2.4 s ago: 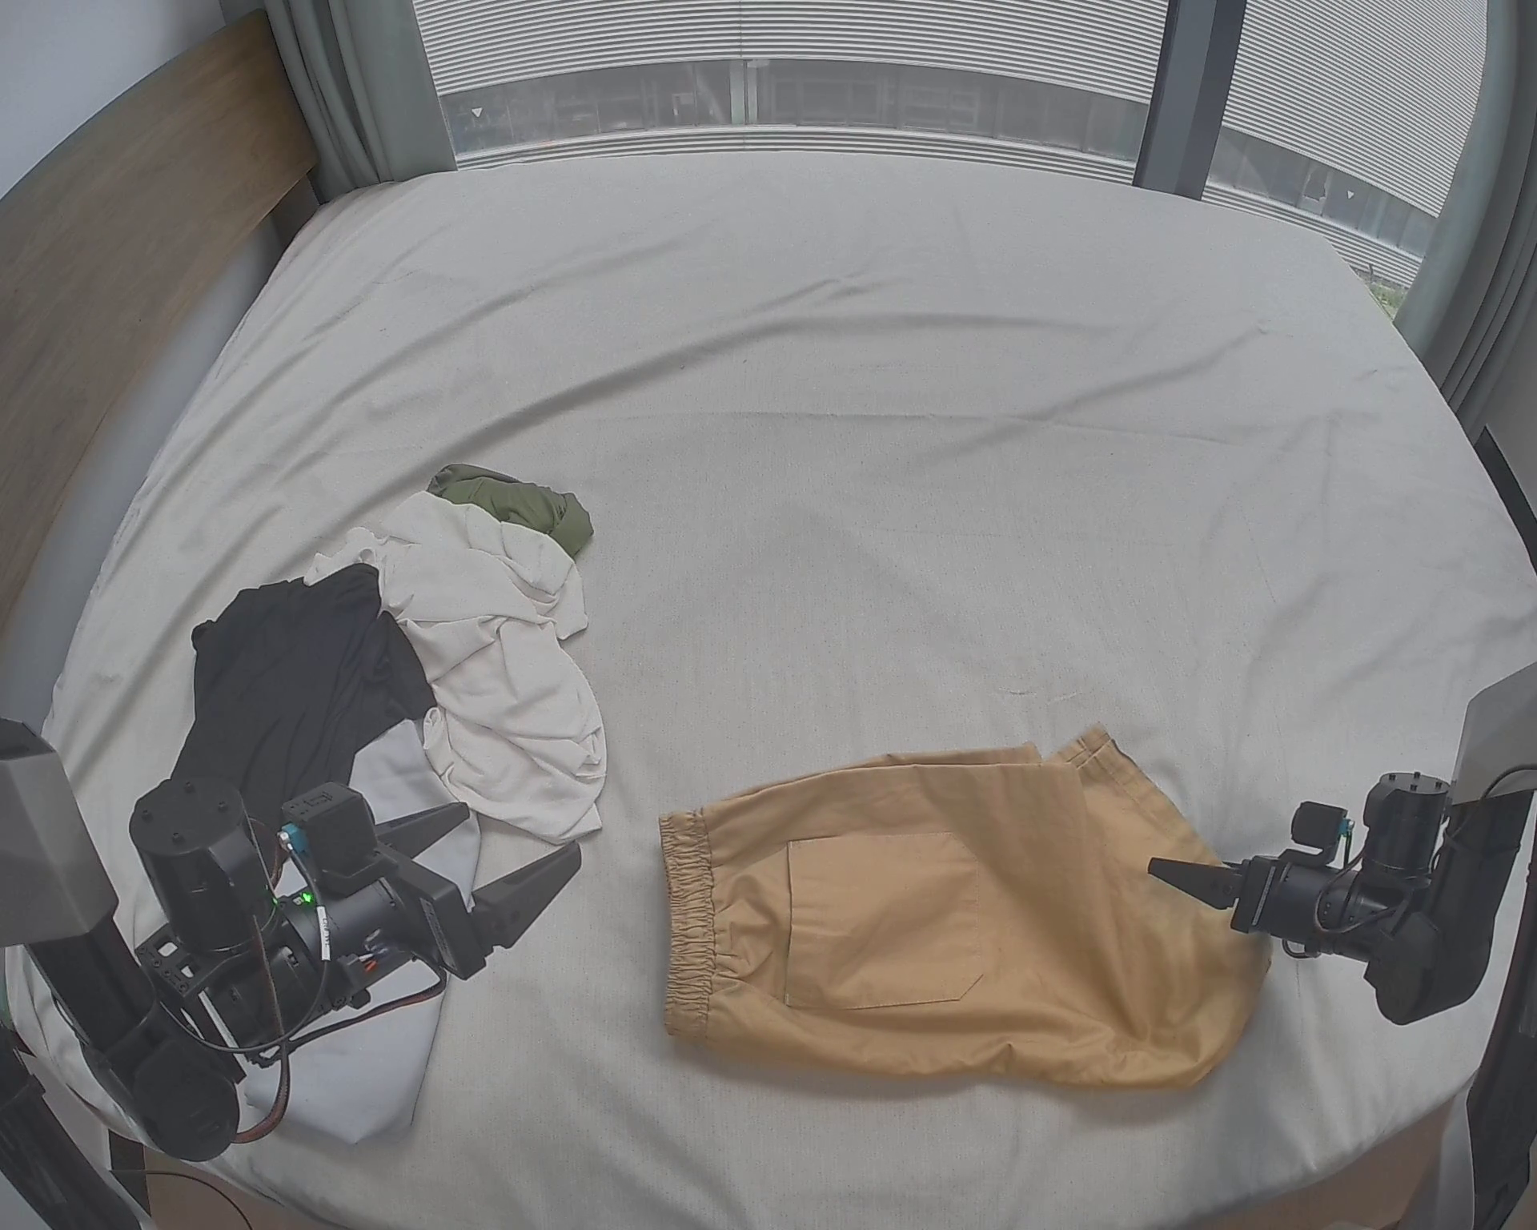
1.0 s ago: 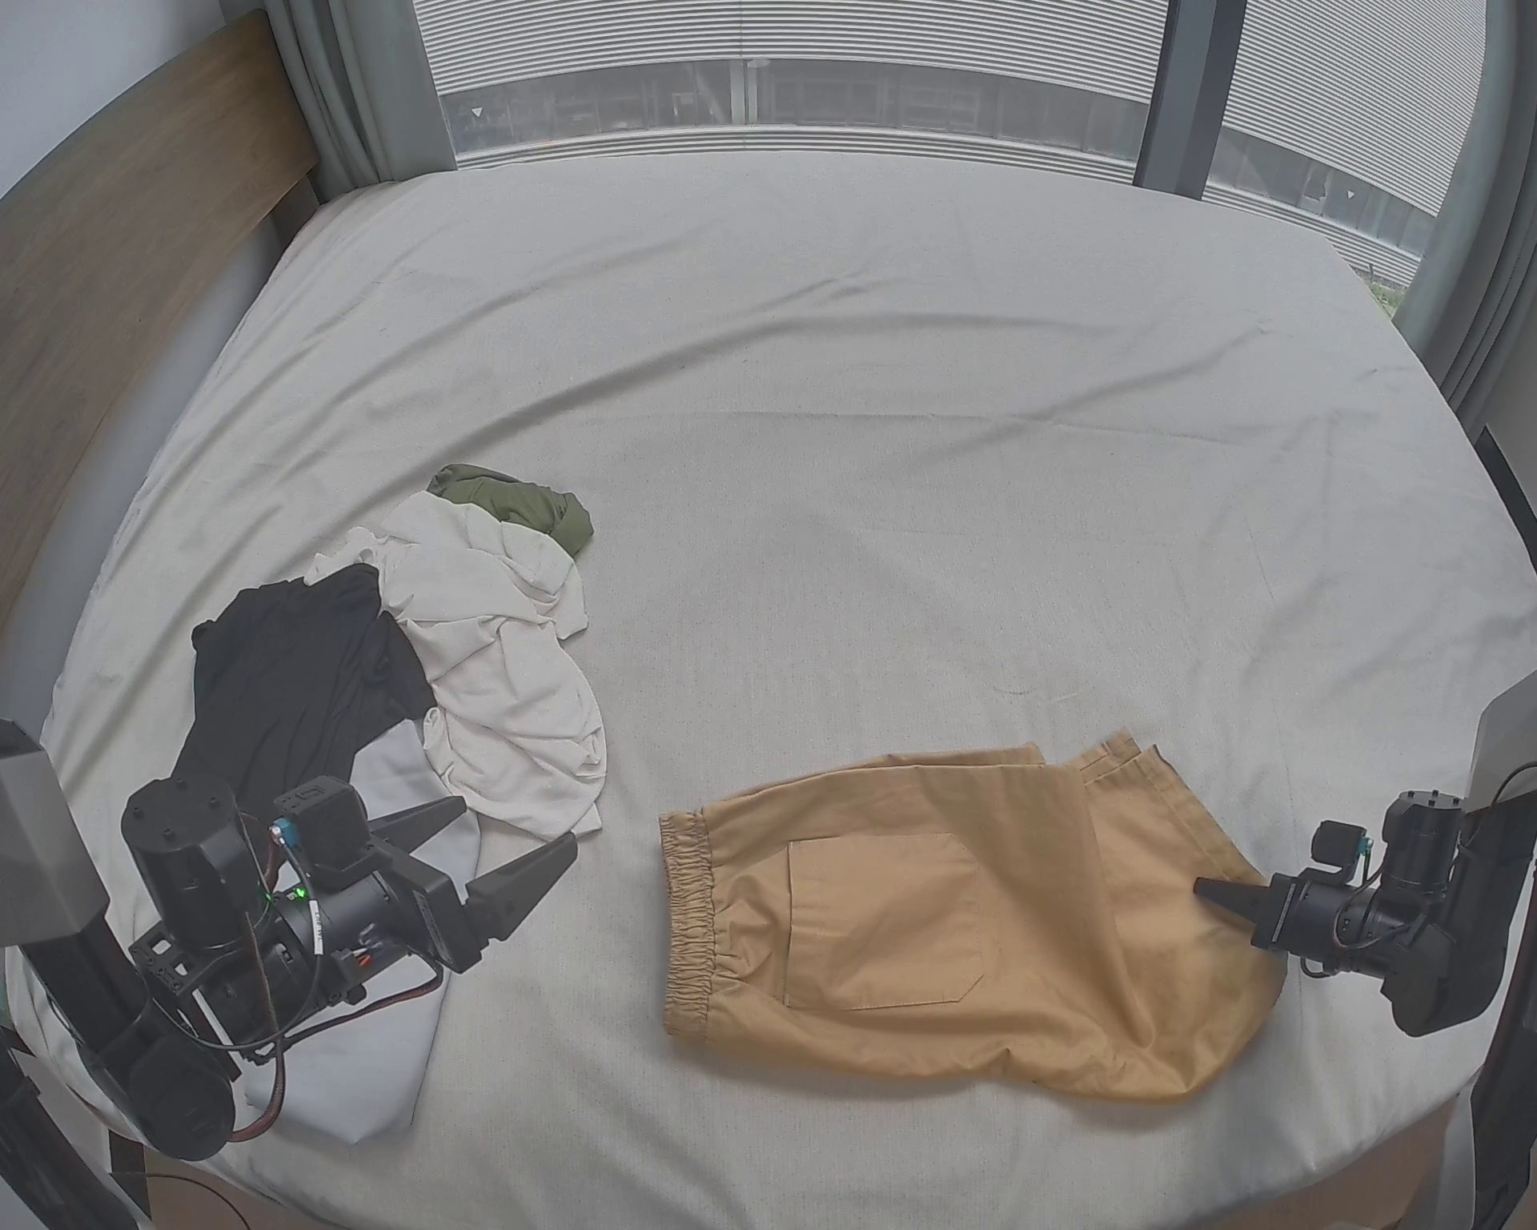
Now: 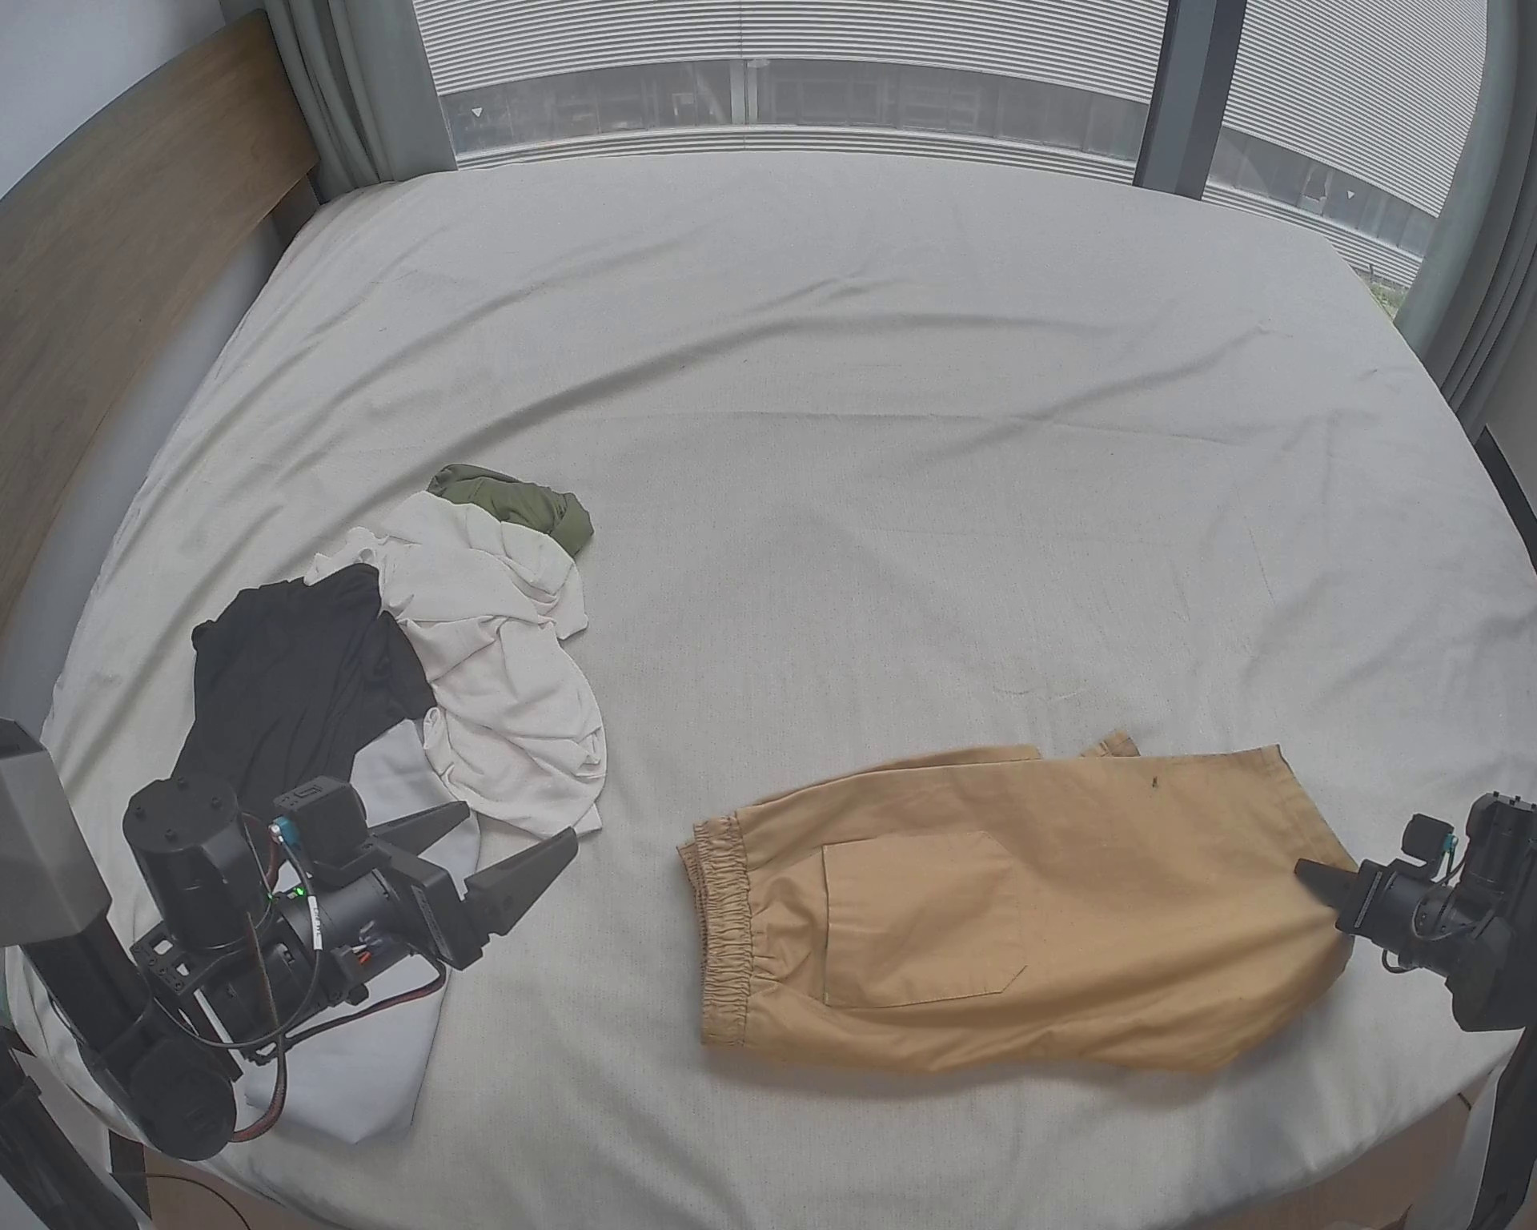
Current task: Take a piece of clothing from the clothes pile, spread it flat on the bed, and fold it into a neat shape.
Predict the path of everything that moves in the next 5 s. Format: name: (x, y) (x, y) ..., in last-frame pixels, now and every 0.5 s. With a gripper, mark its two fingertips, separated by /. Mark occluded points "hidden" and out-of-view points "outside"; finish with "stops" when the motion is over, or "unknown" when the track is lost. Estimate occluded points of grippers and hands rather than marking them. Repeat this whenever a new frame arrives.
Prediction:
khaki shorts: (1018, 913) (1016, 915) (1013, 918) (1013, 918) (1013, 918) (1013, 918) (1013, 918) (1009, 915) (949, 911) (889, 907) (829, 903)
robot's left gripper: (467, 808)/(570, 839) (533, 858)/(631, 875) (622, 920)/(721, 934) (665, 936)/(759, 939) (697, 937)/(787, 927) (725, 945)/(812, 925) (752, 941)/(804, 924) (744, 897)/(755, 892) (664, 874)/(674, 869) (569, 855)/(578, 847) (508, 856)/(516, 849)
robot's right gripper: (1305, 863)/(1308, 864) (1283, 881)/(1304, 886) (1269, 876)/(1313, 886) stops

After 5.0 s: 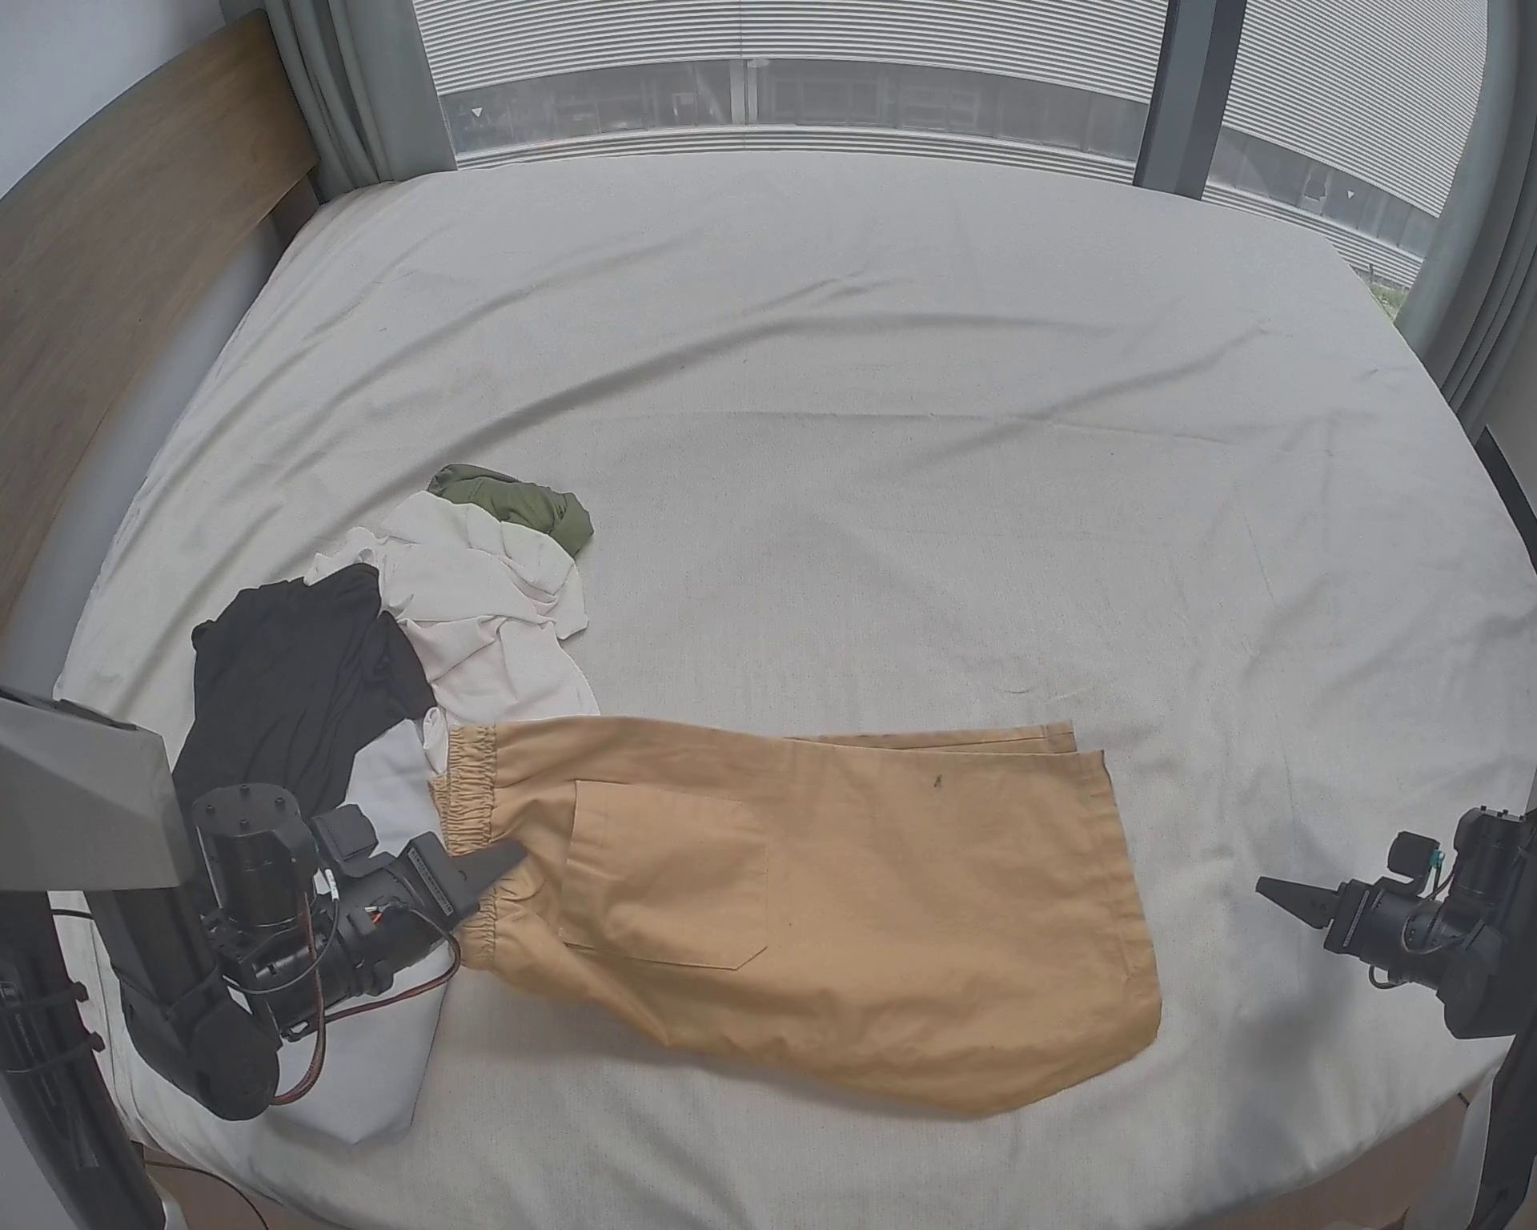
khaki shorts: (829, 903) (836, 903) (843, 903) (874, 903) (918, 905) (937, 907) (947, 913) (956, 920) stops
robot's left gripper: (508, 856)/(516, 849) (492, 840)/(499, 832) (539, 842)/(548, 836) (661, 837)/(672, 833) (819, 842)/(831, 839) (908, 859)/(921, 856) (969, 876)/(982, 873) (987, 912)/(1029, 905) (939, 912)/(1033, 896) (746, 851)/(836, 828) (569, 782)/(664, 792)
robot's right gripper: (1263, 880)/(1307, 889) (1213, 900)/(1259, 898) (1149, 914)/(1195, 889) (1150, 899)/(1197, 873) (1151, 896)/(1197, 870) (1153, 891)/(1200, 865) (1154, 889)/(1200, 862) (1153, 890)/(1199, 863) (1151, 896)/(1198, 871) stops

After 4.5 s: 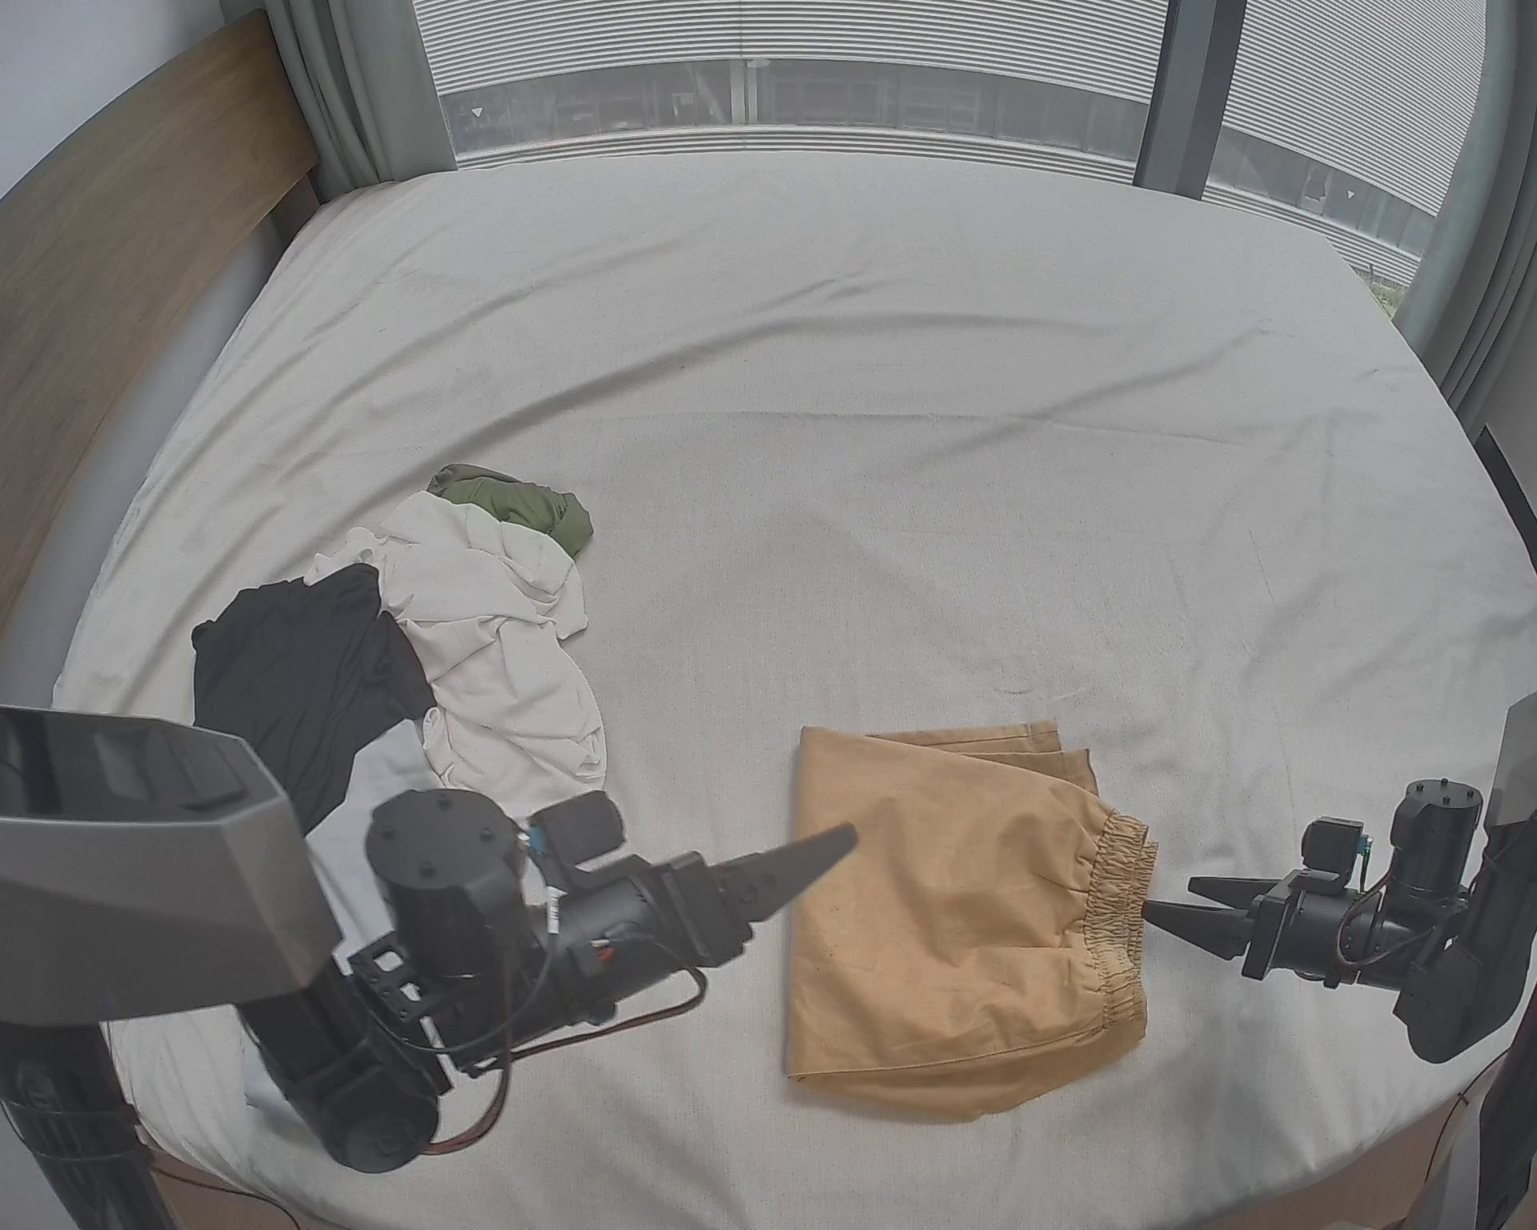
khaki shorts: (963, 920) (963, 920) (963, 920) (963, 920) (963, 920) (961, 921) (953, 896) (940, 829) (927, 763) (906, 667) (894, 590)
robot's left gripper: (746, 851)/(836, 828) (569, 782)/(664, 792) (497, 823)/(593, 856) (471, 822)/(567, 859) (470, 826)/(567, 864) (473, 830)/(569, 868) (472, 828)/(568, 866) (470, 827)/(567, 866) (473, 831)/(569, 869) stops
robot's right gripper: (1147, 903)/(1194, 878) (1148, 904)/(1195, 881) (1115, 956)/(1168, 936) (1071, 991)/(1126, 969) (1036, 989)/(1090, 964) (1027, 987)/(1065, 970) (1023, 985)/(1035, 979) (999, 876)/(1008, 869) (986, 710)/(993, 707) (954, 589)/(963, 593) (940, 498)/(950, 505)

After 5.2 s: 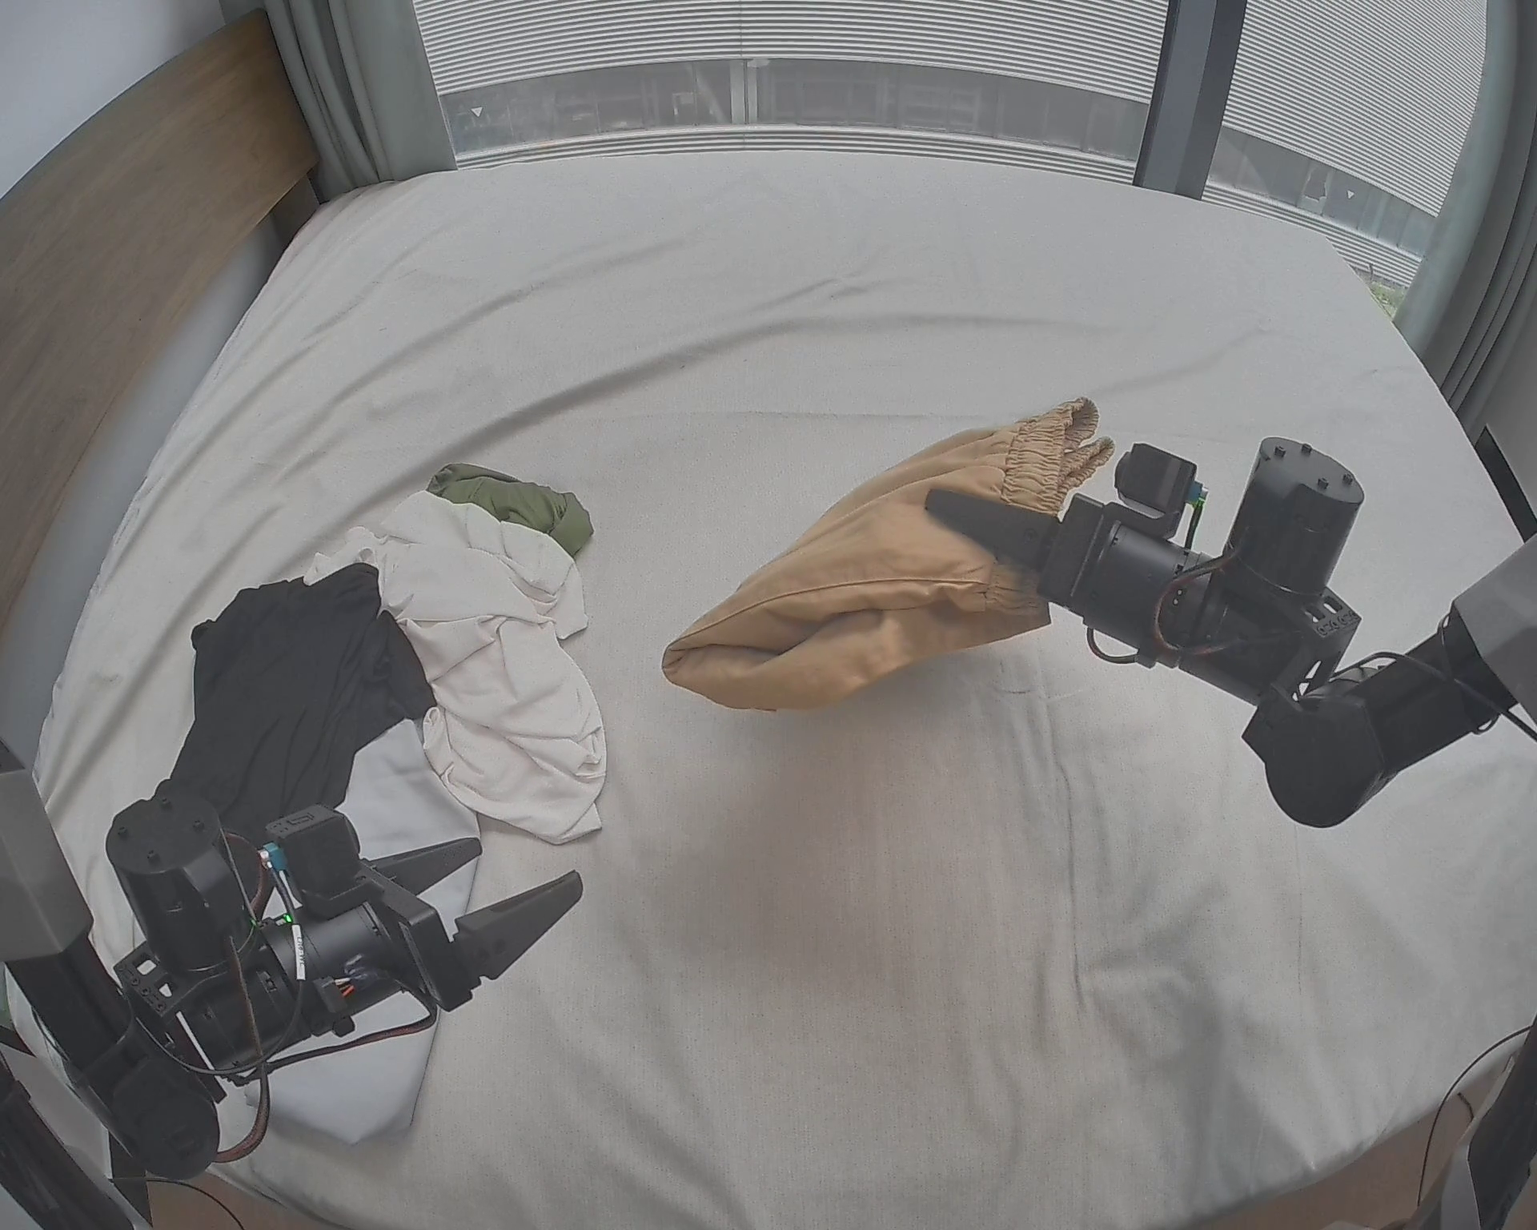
khaki shorts: (891, 565) (888, 533) (885, 501) (885, 521) (886, 575) stops
robot's left gripper: (478, 843)/(574, 882) (479, 853)/(575, 892) (480, 863)/(576, 901) (479, 868)/(574, 907) (480, 868)/(575, 908) (491, 867)/(588, 907) (464, 834)/(566, 883) (316, 943)/(410, 1045) (142, 975)/(224, 1087) (76, 985)/(172, 1077) (62, 1018)/(164, 1069)
robot's right gripper: (932, 486)/(943, 493) (917, 434)/(928, 442) (917, 381)/(930, 390) (915, 542)/(928, 549) (918, 600)/(969, 621) (994, 668)/(1062, 682) (1118, 698)/(1180, 689) (1271, 771)/(1315, 742) (1461, 965)/(1480, 885) (1467, 1023)/(1522, 950) (1465, 1008)/outside

